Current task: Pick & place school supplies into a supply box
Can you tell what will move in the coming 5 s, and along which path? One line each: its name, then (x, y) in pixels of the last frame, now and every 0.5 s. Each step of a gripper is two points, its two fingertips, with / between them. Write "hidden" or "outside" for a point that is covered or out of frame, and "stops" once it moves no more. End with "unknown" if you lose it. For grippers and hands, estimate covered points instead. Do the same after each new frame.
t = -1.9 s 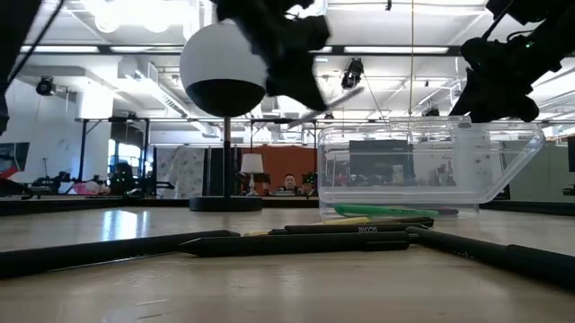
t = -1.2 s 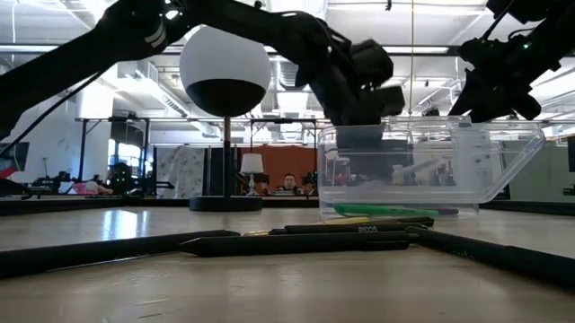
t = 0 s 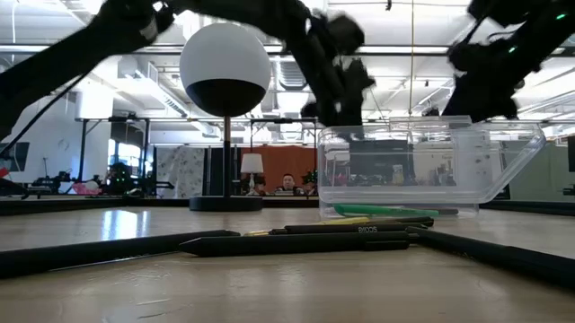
robot's left gripper: (354, 138)/(364, 135) (339, 114)/(350, 109) (339, 114)/(354, 109) (331, 151)/(339, 148) (350, 170)/(360, 168) (342, 203)/(352, 202) (351, 200)/(361, 198) (357, 202)/(367, 201) stops
robot's right gripper: (439, 128)/(446, 133) (402, 160)/(402, 159) (398, 185)/(399, 183) (405, 173)/(407, 173) (411, 174)/(415, 174) (420, 174)/(425, 174) (414, 187)/(420, 188) (407, 198)/(409, 199) (399, 200)/(399, 200) (401, 202)/(401, 202) (401, 204)/(402, 204)

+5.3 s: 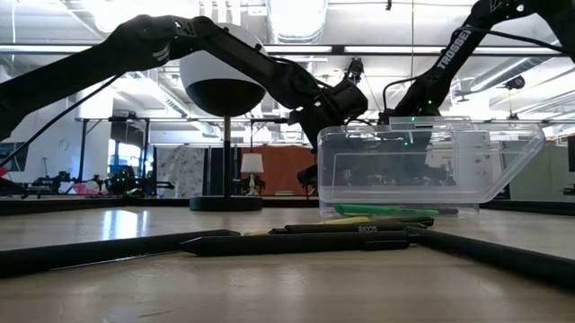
robot's left gripper: (358, 204)/(368, 202) (360, 202)/(371, 200) (363, 201)/(374, 198) (358, 182)/(370, 178) (354, 195)/(367, 194) (352, 195)/(364, 195) (354, 194)/(364, 194) (355, 195)/(365, 196) (348, 211)/(354, 212) (353, 186)/(359, 186) (318, 151)/(325, 150)
robot's right gripper: (401, 205)/(402, 205) (409, 211)/(410, 211) (408, 210)/(409, 210) (409, 210)/(410, 210) (409, 210)/(409, 210) (408, 210)/(409, 210) (404, 209)/(405, 209) (405, 211)/(405, 211) (405, 211)/(406, 211) (402, 205)/(402, 205) (368, 190)/(369, 190)

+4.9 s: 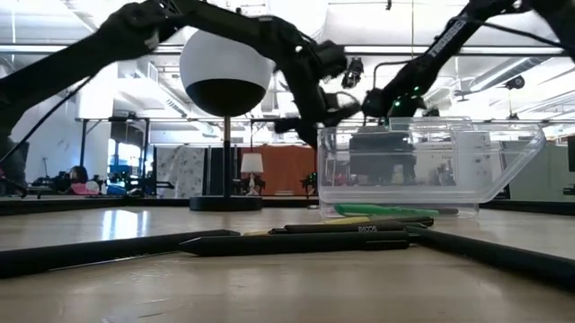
robot's left gripper: (325, 156)/(332, 154) (311, 149)/(316, 148) (306, 155)/(312, 156) (313, 159)/(318, 159) (345, 159)/(350, 158) (336, 186)/(340, 186) (346, 171)/(351, 170) (339, 175)/(348, 174) (338, 183)/(346, 182) stops
robot's right gripper: (370, 183)/(370, 183) (350, 199)/(350, 199) (344, 210)/(345, 210) (363, 206)/(364, 206) (398, 192)/(399, 192) (406, 205)/(407, 206) (410, 209)/(411, 209) (410, 210)/(411, 210) (409, 177)/(410, 178) (411, 194)/(412, 194) (417, 208)/(418, 208)

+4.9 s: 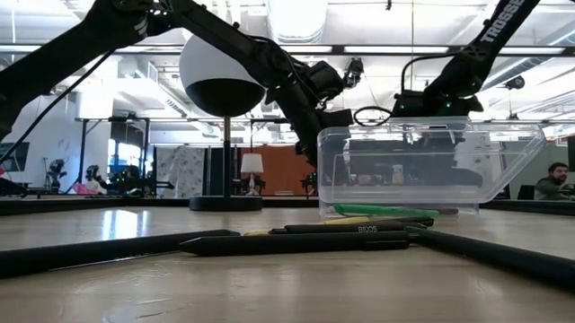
robot's left gripper: (340, 181)/(348, 182) (340, 181)/(347, 182) (340, 181)/(347, 182) (340, 182)/(347, 182) (340, 182)/(347, 182) (340, 182)/(347, 182) (340, 182)/(347, 182) (338, 187)/(346, 187) (321, 193)/(328, 193) (328, 195)/(335, 194) (333, 188)/(341, 187)

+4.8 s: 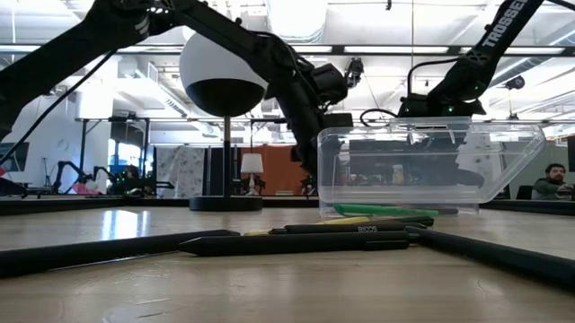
red pencil: (377, 206) (377, 206) (377, 206) (377, 206) (377, 206) (377, 206) (377, 206) (377, 206) (377, 206) (377, 206) (376, 162)
robot's left gripper: (334, 189)/(341, 187) (332, 189)/(340, 187) (324, 193)/(331, 192) (320, 192)/(326, 192) (323, 192)/(329, 191) (330, 191)/(337, 189) (331, 201)/(338, 200) (334, 198)/(339, 198) (336, 199)/(337, 199) (331, 200)/(331, 200) (341, 163)/(342, 163)
robot's right gripper: (420, 211)/(421, 212) (419, 211)/(420, 212) (418, 211)/(419, 211) (419, 211)/(420, 211) (419, 211)/(420, 211) (419, 211)/(420, 212) (418, 211)/(419, 211) (418, 211)/(419, 211) (417, 210)/(418, 210) (416, 187)/(417, 187) (421, 173)/(422, 174)

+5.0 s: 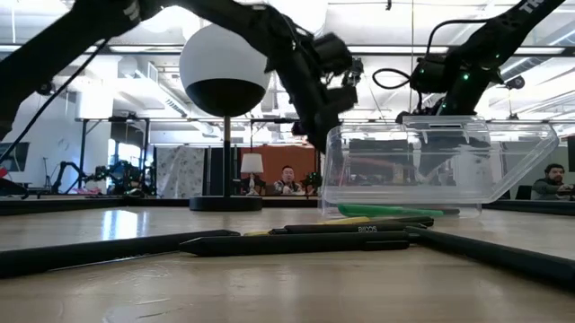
red pencil: (376, 162) (379, 184) (382, 202) (385, 205) stops
robot's left gripper: (341, 163)/(342, 163) (339, 176)/(340, 176) (329, 189)/(330, 189) (338, 187)/(343, 185) (315, 170)/(318, 168) (258, 190)/(259, 189) (194, 168)/(194, 162) (146, 172)/(143, 157) (151, 188)/(146, 172) (135, 225)/(138, 216) (103, 278)/(104, 288)
robot's right gripper: (421, 173)/(422, 174) (428, 173)/(429, 173) (439, 178)/(440, 178) (439, 178)/(440, 178) (451, 186)/(451, 187) (445, 181)/(445, 181) (415, 141)/(416, 142) (418, 129)/(423, 134) (427, 141)/(438, 148) (423, 145)/(432, 148) (423, 149)/(430, 150)

